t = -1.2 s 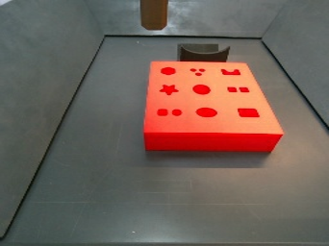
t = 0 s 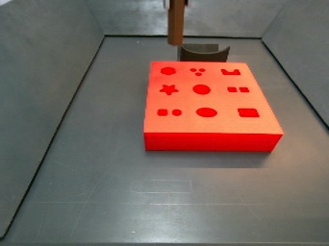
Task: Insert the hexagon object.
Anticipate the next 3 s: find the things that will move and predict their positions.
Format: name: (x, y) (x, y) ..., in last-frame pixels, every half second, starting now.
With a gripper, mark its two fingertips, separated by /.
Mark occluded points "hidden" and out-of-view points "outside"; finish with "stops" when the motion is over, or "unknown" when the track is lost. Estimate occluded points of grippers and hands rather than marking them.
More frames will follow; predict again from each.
brown hexagonal peg: (176, 18) (174, 37) (171, 46) (170, 50) (171, 54) (169, 61) (167, 69)
gripper: (186, 5)/(167, 7) (183, 31)/(165, 34) (181, 39)/(164, 41) (177, 42)/(160, 45) (179, 45)/(164, 49) (177, 53)/(162, 57) (173, 65)/(158, 68)

